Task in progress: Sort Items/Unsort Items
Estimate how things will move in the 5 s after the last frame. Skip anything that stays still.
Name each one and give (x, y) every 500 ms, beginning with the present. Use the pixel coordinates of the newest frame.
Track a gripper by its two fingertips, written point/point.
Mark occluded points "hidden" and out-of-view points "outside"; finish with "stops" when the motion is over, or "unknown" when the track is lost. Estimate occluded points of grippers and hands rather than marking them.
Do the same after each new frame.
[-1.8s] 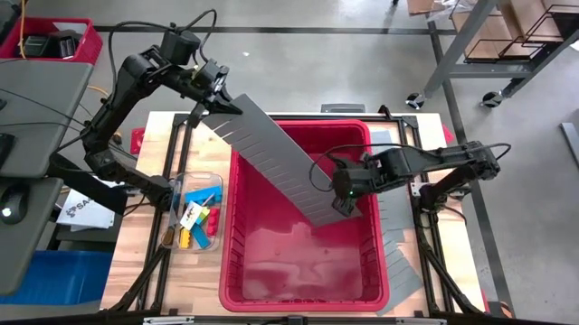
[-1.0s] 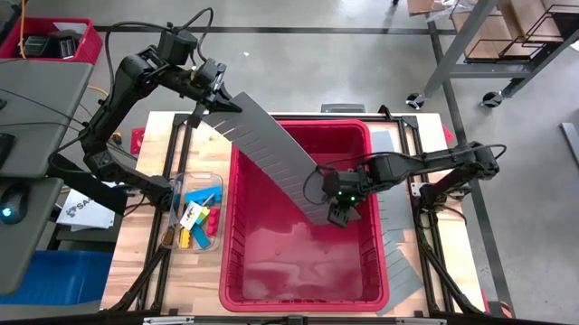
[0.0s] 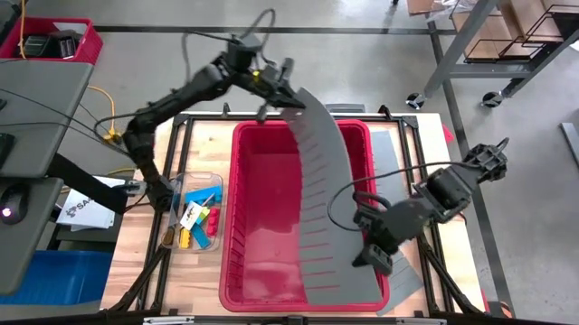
long gray slotted divider: (329, 196) (335, 195) (341, 193) (339, 197) (343, 207) (343, 214) (340, 205) (333, 201) (323, 191) (303, 179) (302, 176)
robot's left gripper: (308, 108)/(308, 108) (325, 114)/(323, 116) (317, 104)/(317, 105) (322, 87)/(319, 96) (304, 81)/(302, 90) (265, 119)/(263, 128) (266, 176)/(264, 182) (283, 179)/(284, 183) (295, 165)/(292, 171) (256, 155)/(250, 165) (276, 190)/(273, 194)
robot's right gripper: (354, 265)/(354, 265) (378, 286)/(378, 286) (381, 260)/(381, 260) (384, 263)/(384, 263) (383, 249)/(383, 249) (376, 228)/(376, 228) (374, 219)/(374, 219) (366, 220)/(366, 220) (352, 219)/(352, 219) (342, 207)/(342, 207) (341, 206)/(341, 206)

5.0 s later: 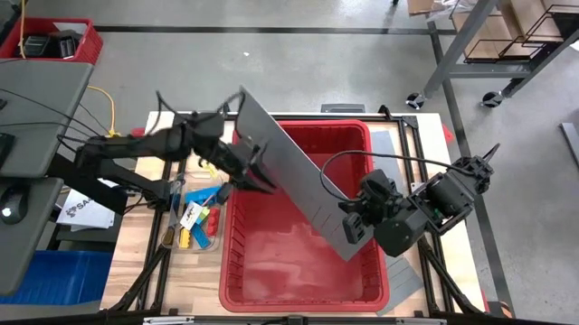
long gray slotted divider: (302, 176) (304, 175) (315, 195) (324, 203) (332, 204) (336, 205) (338, 206) (339, 207) (339, 208) (337, 211) (333, 215)
robot's left gripper: (276, 190)/(273, 194) (283, 155)/(283, 155) (296, 143)/(296, 143) (305, 153)/(305, 153) (318, 164)/(318, 164) (328, 171)/(328, 171) (328, 177)/(328, 177) (329, 180)/(329, 180) (334, 181)/(334, 181) (328, 181)/(328, 181) (317, 201)/(317, 201)
robot's right gripper: (341, 206)/(341, 206) (341, 206)/(341, 206) (346, 227)/(346, 227) (347, 249)/(347, 249) (347, 258)/(347, 258) (351, 254)/(351, 254) (350, 252)/(350, 252) (347, 246)/(347, 246) (349, 248)/(349, 248) (344, 251)/(344, 251) (344, 259)/(344, 259)

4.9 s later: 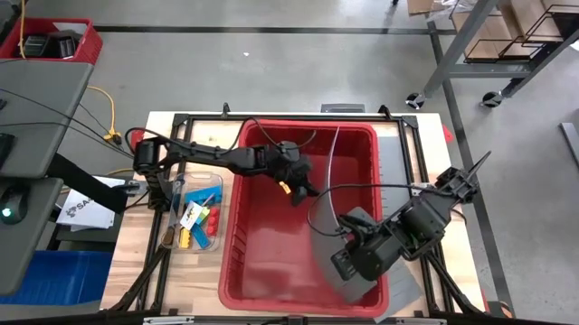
long gray slotted divider: (333, 215) (331, 214) (329, 213) (326, 210) (322, 208) stops
large red plastic bin: (306, 216) (304, 212) (302, 208) (299, 208) stops
short gray slotted divider: (381, 276) (379, 272) (378, 268) (377, 262) (376, 256) (375, 251) stops
robot's left gripper: (318, 199)/(318, 199) (317, 192)/(317, 192) (318, 187)/(318, 187) (311, 189)/(311, 189) (278, 191)/(278, 191) (265, 216)/(265, 216) (267, 219)/(267, 219) (270, 218)/(270, 218) (267, 226)/(267, 226) (269, 238)/(269, 238) (274, 245)/(274, 245)
robot's right gripper: (344, 256)/(344, 256) (343, 259)/(343, 259) (334, 239)/(334, 239) (334, 238)/(334, 238) (336, 240)/(336, 240) (335, 240)/(335, 240) (329, 248)/(339, 243) (338, 242)/(345, 236) (353, 248)/(353, 248) (372, 269)/(372, 269) (355, 280)/(355, 280)

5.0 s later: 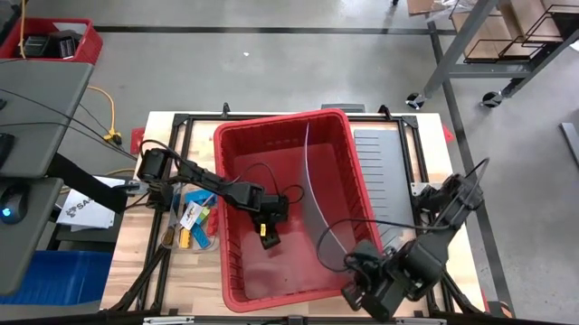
robot's left gripper: (274, 245)/(274, 245) (276, 245)/(276, 245) (283, 242)/(283, 242) (276, 246)/(276, 246) (274, 252)/(274, 252) (280, 249)/(280, 249) (282, 245)/(282, 245) (283, 243)/(283, 243) stops
robot's right gripper: (355, 280)/(355, 280) (344, 281)/(344, 281) (345, 270)/(345, 270) (346, 266)/(346, 266) (346, 274)/(346, 274) (348, 272)/(348, 272) (327, 286)/(327, 286) (344, 273)/(344, 273) (347, 273)/(347, 273) (344, 263)/(344, 263) (335, 267)/(335, 267)

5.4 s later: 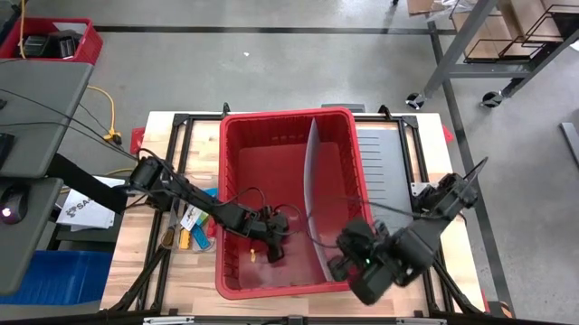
long gray slotted divider: (314, 200) (323, 198) (333, 196) (335, 199) stops
large red plastic bin: (293, 201) (301, 199) (308, 197) (312, 200) (315, 203) stops
short gray slotted divider: (372, 247) (375, 250) (379, 253) (380, 259) (382, 264) stops
robot's left gripper: (286, 237)/(286, 237) (298, 207)/(298, 207) (329, 197)/(329, 197) (341, 201)/(341, 201) (336, 209)/(336, 209) (327, 242)/(327, 242) (336, 223)/(336, 223) (336, 224)/(336, 224) (336, 225)/(336, 225) (335, 226)/(335, 226) (334, 231)/(334, 231)
robot's right gripper: (337, 244)/(337, 244) (328, 215)/(328, 215) (327, 198)/(327, 198) (325, 198)/(325, 198) (327, 198)/(327, 198) (326, 198)/(326, 198) (329, 175)/(329, 175) (369, 155)/(369, 155) (356, 139)/(356, 139) (349, 128)/(349, 128) (331, 129)/(331, 129)

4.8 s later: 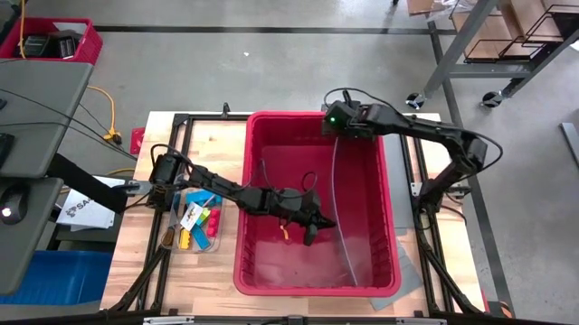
long gray slotted divider: (337, 203) (336, 203) (339, 203) (341, 203) (339, 203) (339, 203) (339, 203) (342, 203) (354, 202) stops
robot's left gripper: (335, 228)/(335, 228) (334, 231)/(334, 231) (340, 229)/(340, 229) (347, 242)/(347, 242) (332, 248)/(332, 248) (312, 200)/(312, 200) (312, 191)/(312, 191) (336, 203)/(336, 203) (350, 205)/(350, 205) (333, 194)/(333, 194) (307, 207)/(307, 207)
robot's right gripper: (338, 130)/(338, 130) (348, 130)/(348, 130) (362, 125)/(362, 125) (364, 125)/(364, 125) (364, 138)/(364, 138) (363, 178)/(363, 178) (358, 201)/(358, 201) (351, 193)/(351, 193) (359, 191)/(359, 191) (376, 197)/(376, 197) (369, 224)/(369, 224)

